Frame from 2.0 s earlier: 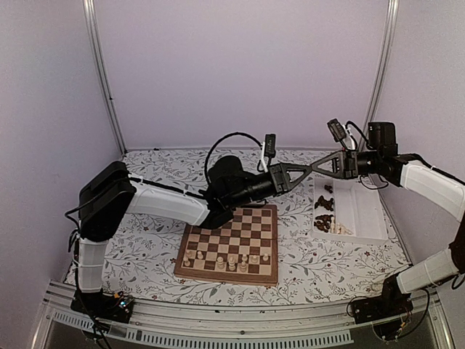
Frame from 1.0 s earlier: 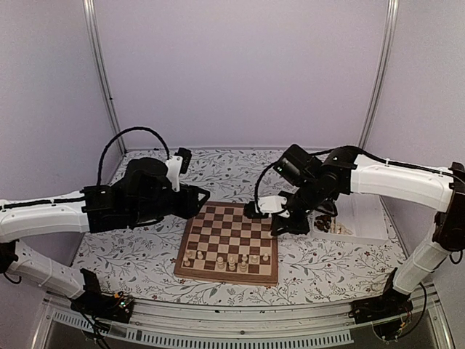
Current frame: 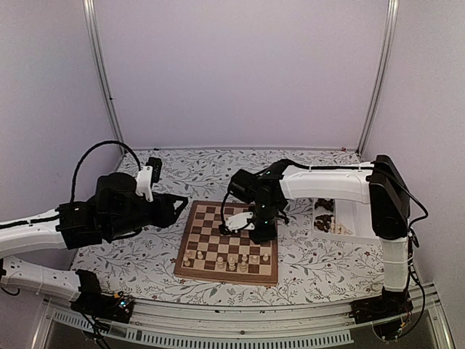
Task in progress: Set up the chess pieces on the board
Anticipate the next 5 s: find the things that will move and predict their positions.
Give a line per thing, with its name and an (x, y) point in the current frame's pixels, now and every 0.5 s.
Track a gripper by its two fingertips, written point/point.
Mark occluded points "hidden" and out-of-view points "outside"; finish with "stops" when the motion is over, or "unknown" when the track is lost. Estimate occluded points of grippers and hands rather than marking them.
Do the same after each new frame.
white chess pawn: hidden (256, 240) (256, 240) hidden hidden hidden hidden hidden (211, 256) stops
robot's left gripper: (176, 199)/(187, 200) (203, 202)/(215, 206) (245, 226)/(255, 233) (256, 233)/(263, 238) (257, 242)/(259, 244) (237, 235)/(239, 237) (211, 254)/(212, 255) (210, 255)/(213, 258) (214, 245)/(221, 251) (228, 220)/(236, 227) (239, 223)/(247, 230)
robot's right gripper: (256, 244)/(256, 237) (275, 219)/(276, 210) (313, 206)/(315, 200) (311, 203)/(312, 197) (311, 203)/(312, 197) (310, 204)/(312, 199) (310, 206)/(311, 201) (309, 207)/(311, 201) (311, 205)/(312, 200) (328, 193)/(331, 189) (328, 201)/(330, 196)

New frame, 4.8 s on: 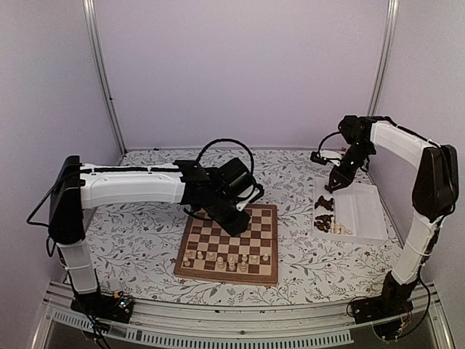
white chess pawn: (333, 227) (333, 227) (336, 228) (340, 229) (341, 231) (341, 231) (333, 230) (326, 230) (323, 230) stops
white plastic tray: (349, 210) (349, 210) (351, 211) (354, 212) (356, 212) (356, 212) (350, 213) (345, 216) stops
robot's left gripper: (237, 223)/(245, 230) (239, 227)/(247, 234) (238, 231)/(245, 238) (237, 233)/(244, 240) (236, 236)/(243, 242) (238, 237)/(245, 244) (243, 230)/(251, 236) (261, 220)/(268, 225) (313, 212)/(318, 214) (298, 217)/(308, 221) (260, 197)/(271, 201)
robot's right gripper: (330, 190)/(332, 186) (329, 211)/(331, 207) (332, 216)/(333, 212) (335, 226)/(336, 222) (340, 228)/(341, 223) (337, 230)/(338, 225) (323, 233)/(325, 229) (305, 228)/(307, 223) (330, 214)/(332, 210) (324, 217)/(327, 213) (327, 208)/(334, 204)

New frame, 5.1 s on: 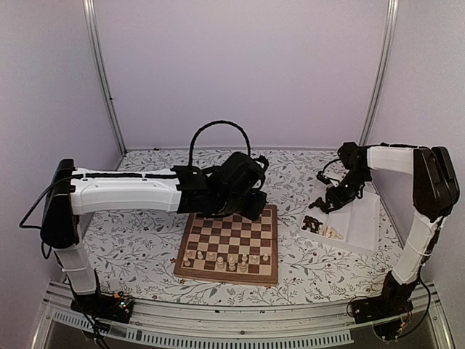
white chess pawn: (323, 230) (333, 233) (341, 239) (341, 239) (341, 239) hidden hidden hidden hidden hidden hidden
robot's left gripper: (254, 198)/(265, 203) (251, 196)/(262, 200) (250, 194)/(261, 198) (249, 193)/(260, 197) (242, 203)/(253, 207) (241, 205)/(252, 209) (240, 207)/(251, 210) (241, 208)/(252, 211) stops
robot's right gripper: (327, 211)/(334, 207) (326, 213)/(329, 211) (331, 220)/(334, 218) (337, 228)/(340, 224) (335, 239)/(337, 234) (337, 246)/(340, 241) (333, 246)/(337, 240) (334, 241)/(337, 236) (336, 239)/(339, 233) (329, 243)/(332, 239) (334, 234)/(336, 230)

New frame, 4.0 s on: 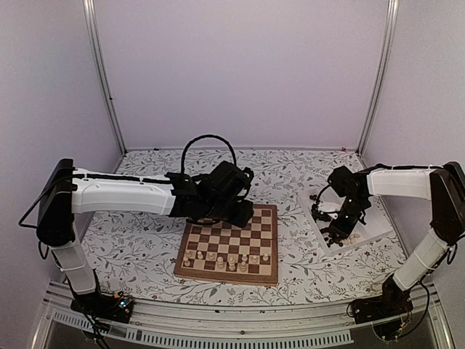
robot's left gripper: (241, 210)/(252, 214) (241, 211)/(253, 215) (242, 211)/(253, 215) (242, 212)/(254, 215) (242, 216)/(253, 220) (242, 217)/(253, 220) (243, 215)/(254, 219) (244, 215)/(255, 219) (244, 215)/(256, 219) (244, 216)/(255, 220) (268, 205)/(280, 210)
robot's right gripper: (335, 239)/(339, 234) (329, 243)/(332, 239) (335, 234)/(337, 231) (336, 242)/(339, 237) (333, 245)/(337, 240) (334, 247)/(337, 243) (335, 233)/(337, 230) (333, 234)/(338, 229) (332, 239)/(335, 235) (335, 240)/(337, 238) (334, 202)/(335, 201)

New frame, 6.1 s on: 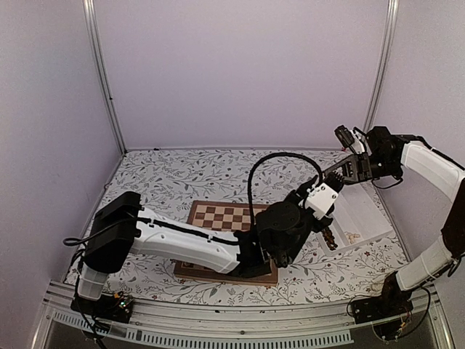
robot's left gripper: (317, 178)/(330, 187) (322, 179)/(332, 186) (319, 180)/(327, 185) (323, 181)/(327, 184) (324, 183)/(327, 185) (283, 177)/(285, 179) (232, 228)/(233, 229) (224, 246)/(225, 248) (225, 256)/(226, 257) (225, 251)/(231, 256) (230, 251)/(234, 254)
robot's right gripper: (326, 174)/(324, 175) (327, 174)/(325, 175) (328, 175)/(326, 176) (327, 177)/(325, 178) (329, 177)/(324, 179) (330, 184)/(329, 180) (327, 198)/(329, 192) (326, 201)/(327, 195) (325, 203)/(326, 197) (325, 204)/(326, 199) (325, 206)/(325, 201)

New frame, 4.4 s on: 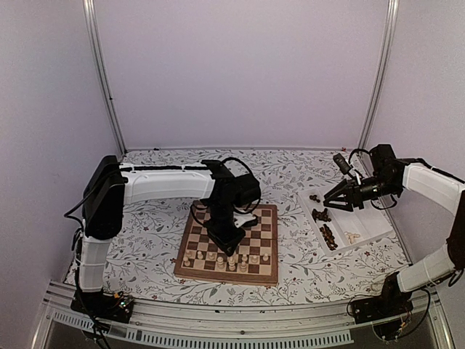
robot's left gripper: (225, 251)/(231, 256) (230, 250)/(234, 254) (232, 254)/(234, 256) (232, 258)/(234, 260) (235, 249)/(242, 254) (245, 226)/(253, 232) (269, 189)/(277, 195) (265, 192)/(273, 198) (263, 195)/(271, 200) (261, 198)/(269, 204) (264, 201)/(273, 205)
robot's right gripper: (325, 204)/(326, 198) (325, 205)/(325, 200) (324, 206)/(325, 202) (324, 206)/(324, 202) (325, 204)/(326, 199) (330, 210)/(334, 206) (327, 221)/(329, 217) (320, 230)/(322, 224) (315, 232)/(317, 226) (319, 223)/(323, 218) (323, 206)/(326, 200)

